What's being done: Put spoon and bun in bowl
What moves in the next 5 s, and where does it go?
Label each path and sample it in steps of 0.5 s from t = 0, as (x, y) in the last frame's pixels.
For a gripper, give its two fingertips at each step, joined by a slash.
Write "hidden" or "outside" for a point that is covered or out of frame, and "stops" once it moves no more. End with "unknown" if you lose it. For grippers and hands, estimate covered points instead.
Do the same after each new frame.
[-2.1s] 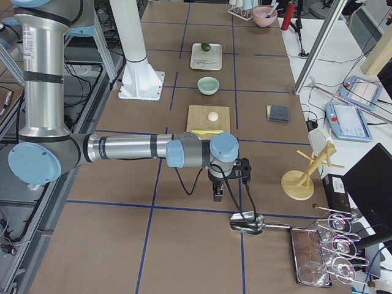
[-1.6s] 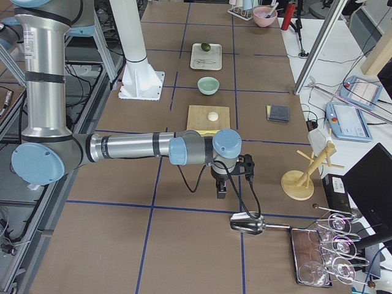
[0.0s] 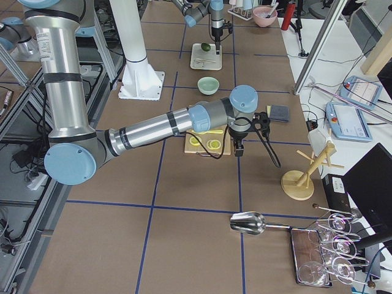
white spoon: (205, 61) (205, 61) (205, 61) (205, 61) (207, 59) (212, 52) (217, 50) (220, 56) (219, 58) (218, 60) (217, 62)
robot's left gripper: (217, 48)/(217, 54) (212, 55)/(212, 61) (210, 58)/(210, 63) (209, 59)/(209, 64) (209, 61)/(209, 63) (210, 56)/(210, 57) (221, 51)/(221, 52) (222, 59)/(223, 59) (221, 61)/(222, 62) stops
robot's right gripper: (235, 133)/(237, 153) (236, 113)/(235, 131) (233, 105)/(231, 121) (231, 101)/(229, 117) (231, 98)/(229, 114) (229, 96)/(227, 112) (220, 96)/(218, 109) (216, 106)/(214, 118) (215, 111)/(214, 122) (214, 111)/(213, 121) (213, 113)/(213, 116)

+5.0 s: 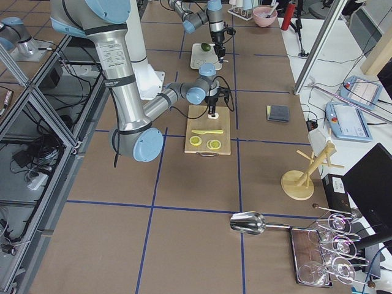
white spoon: (217, 62) hidden hidden hidden hidden (213, 84) stops
round white bun: (213, 116) (216, 109) (220, 102) (223, 96) (221, 90) (216, 85) (213, 83) (211, 83) (211, 86) stops
robot's left gripper: (220, 63)/(221, 64) (219, 72)/(220, 72) (218, 76)/(219, 76) (218, 73)/(221, 74) (222, 58)/(225, 61) (230, 42)/(231, 48) (235, 34)/(235, 41) (238, 28)/(237, 35) (239, 23)/(238, 30) (240, 19)/(238, 26) (239, 9)/(236, 15)
robot's right gripper: (214, 113)/(213, 117) (216, 107)/(216, 109) (221, 100)/(221, 102) (223, 97)/(223, 98) (222, 88)/(222, 89) (217, 83)/(217, 84) (213, 81)/(212, 83) (213, 75)/(212, 84) (213, 72)/(211, 83) (213, 72)/(212, 83) (220, 72)/(218, 83)

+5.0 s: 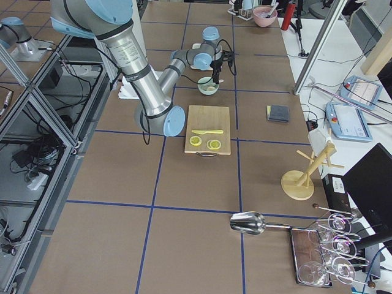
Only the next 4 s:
robot's left gripper: (239, 10)/(236, 16) outside/(234, 3) outside outside outside outside outside outside outside
robot's right gripper: (219, 72)/(217, 84) (227, 80)/(226, 93) (232, 118)/(234, 134) (228, 158)/(231, 178) (217, 188)/(219, 210) (215, 194)/(218, 217) stops

